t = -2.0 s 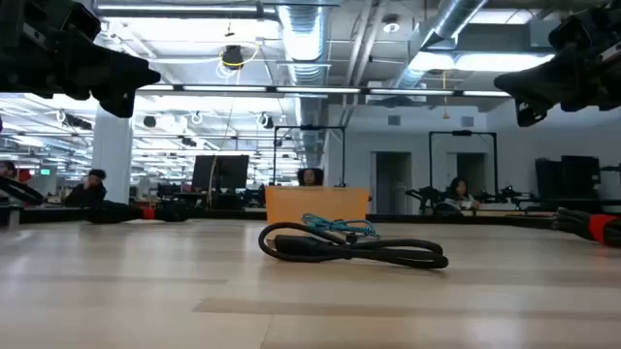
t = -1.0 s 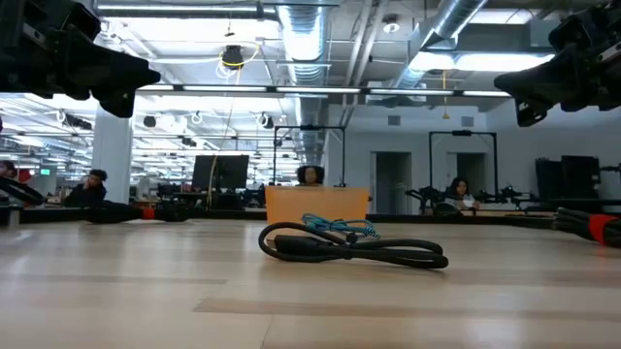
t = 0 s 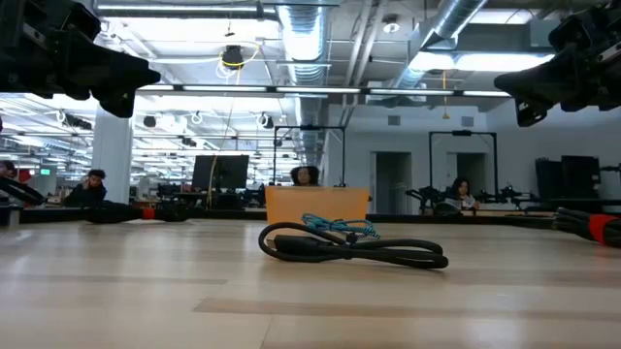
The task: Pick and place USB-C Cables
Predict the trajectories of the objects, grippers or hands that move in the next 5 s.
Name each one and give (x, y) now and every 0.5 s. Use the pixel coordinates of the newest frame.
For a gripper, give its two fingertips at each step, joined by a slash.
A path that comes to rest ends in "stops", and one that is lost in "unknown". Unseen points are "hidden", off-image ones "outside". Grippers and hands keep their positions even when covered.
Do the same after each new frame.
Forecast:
robot's left gripper: (157, 79)/(147, 70) (157, 79)/(147, 70) (157, 79)/(147, 70) (157, 79)/(147, 70) (158, 72)/(148, 63) (163, 73)/(156, 64) (163, 67)/(156, 60) (167, 89)/(164, 86) (168, 96)/(165, 93) (170, 100)/(168, 99) (171, 62)/(171, 59)
robot's right gripper: (497, 86)/(495, 88) (497, 86)/(495, 88) (497, 86)/(495, 88) (497, 86)/(495, 88) (497, 86)/(495, 88) (497, 86)/(495, 88) (497, 85)/(495, 87) (486, 65)/(485, 67) (481, 65)/(480, 68) (474, 94)/(473, 96) (452, 86)/(450, 92)

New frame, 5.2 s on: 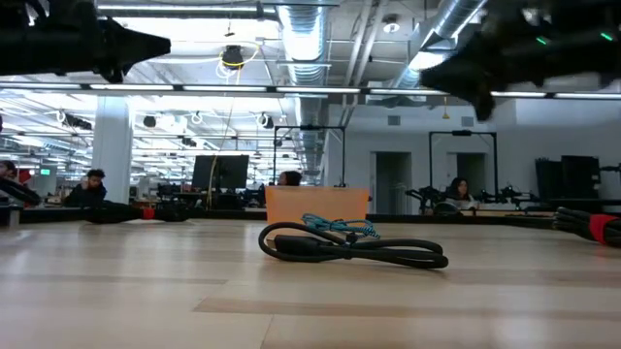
blue braided cable: (341, 226) (341, 226) (341, 226) (341, 226) (345, 225) (340, 201) (322, 161) (316, 154) (316, 171) (316, 177) (316, 177)
robot's left gripper: (170, 50)/(170, 45) (173, 52)/(175, 48) (179, 75)/(181, 70) (179, 76)/(181, 73) (181, 81)/(183, 78) stops
robot's right gripper: (417, 72)/(418, 81) (357, 88)/(363, 94) (344, 165)/(352, 169) (318, 215)/(334, 216) (320, 224)/(333, 224) (319, 203)/(320, 203) (297, 150)/(297, 150) (300, 156)/(300, 155) (294, 165)/(294, 165) (297, 172)/(297, 171) (298, 172)/(299, 171)

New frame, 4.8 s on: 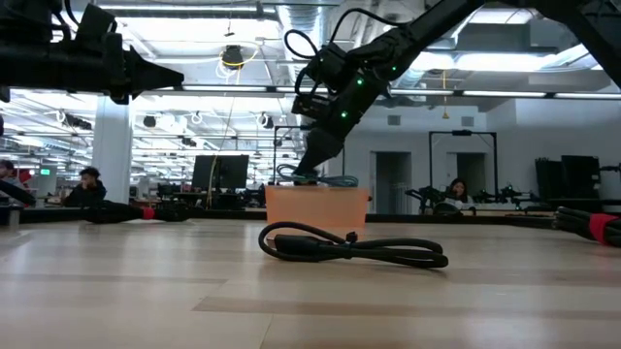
robot's left gripper: (181, 82)/(183, 79) (181, 82)/(183, 79) (181, 89)/(183, 87) (181, 89)/(183, 88) (181, 90)/(183, 88) (181, 88)/(183, 86) (183, 82)/(182, 80) (183, 75)/(180, 70) (194, 72)/(189, 61) (222, 90)/(220, 78) (263, 98)/(256, 87)
robot's right gripper: (298, 172)/(298, 171) (298, 172)/(299, 171) (310, 168)/(311, 166) (328, 135)/(330, 133) (364, 115)/(367, 114) (375, 104)/(379, 103) (296, 113)/(300, 115) (325, 97)/(329, 99) (377, 116)/(391, 119) (470, 153)/(481, 151) (565, 151)/(575, 149)

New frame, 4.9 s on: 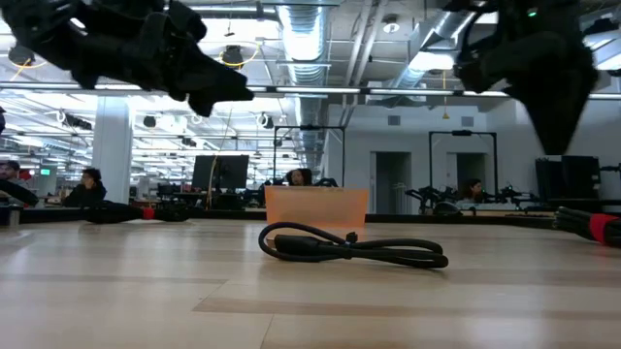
black cable with red strap: (598, 227) (597, 227) (596, 227) (594, 227) (581, 229) (567, 228) (568, 228) (569, 227) (548, 213) (497, 188) (421, 158)
robot's left gripper: (254, 95)/(248, 83) (296, 116)/(288, 109) (335, 138)/(327, 133) (335, 142)/(329, 140) (335, 140)/(331, 139) (335, 140)/(331, 138) (332, 146)/(328, 144) (332, 146)/(328, 146) (332, 146)/(328, 145) (332, 146)/(327, 146) (338, 126)/(339, 125)
robot's right gripper: (555, 152)/(563, 150) outside outside outside outside (574, 186)/(592, 180) (544, 219)/(574, 213) (546, 227)/(563, 224) (542, 220)/(547, 219) (468, 184)/(473, 185) (375, 128)/(379, 130)

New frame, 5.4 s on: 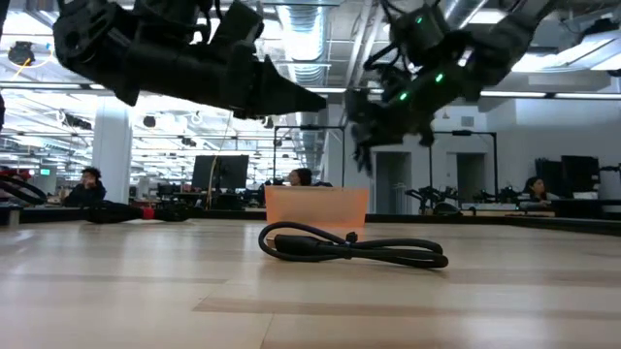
black cable with red strap: (361, 134) (353, 146) (345, 159) (338, 178) (332, 207) hidden hidden hidden hidden hidden hidden
robot's left gripper: (320, 106)/(325, 104) (307, 116)/(314, 117) (307, 118)/(313, 119) (310, 118)/(314, 120) (310, 120)/(313, 123) (308, 129)/(310, 135) (306, 135)/(308, 139) (301, 149)/(302, 152) (305, 131)/(298, 126) (299, 112)/(285, 100) (296, 116)/(284, 106)
robot's right gripper: (356, 141)/(360, 142) (336, 153)/(340, 153) (333, 166)/(337, 167) (332, 173)/(337, 175) (326, 172)/(342, 179) (345, 142)/(361, 145) (342, 124)/(359, 130) (346, 114)/(362, 118) (336, 132)/(340, 138) (349, 191)/(339, 196) (385, 227)/(368, 232)

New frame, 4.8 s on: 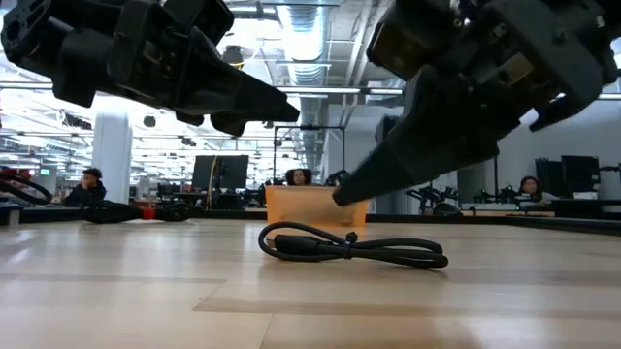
black cable with black tie: (350, 247) (351, 247) (353, 244) (358, 239) (359, 239) (351, 237) (326, 198) (316, 162) hidden hidden hidden
robot's left gripper: (298, 113)/(286, 102) (294, 119)/(282, 105) (290, 128)/(279, 116) (280, 157)/(281, 148) (267, 179)/(270, 172) (265, 183)/(270, 172) (262, 187)/(266, 179) (263, 184)/(269, 177) (257, 194)/(264, 189) stops
robot's right gripper: (349, 196)/(341, 201) (390, 238)/(374, 241) (408, 268)/(404, 267) (374, 239)/(374, 239) (364, 174)/(361, 177) (376, 263)/(354, 260) (327, 197)/(326, 197) (320, 165)/(320, 165) (321, 175)/(321, 174) stops

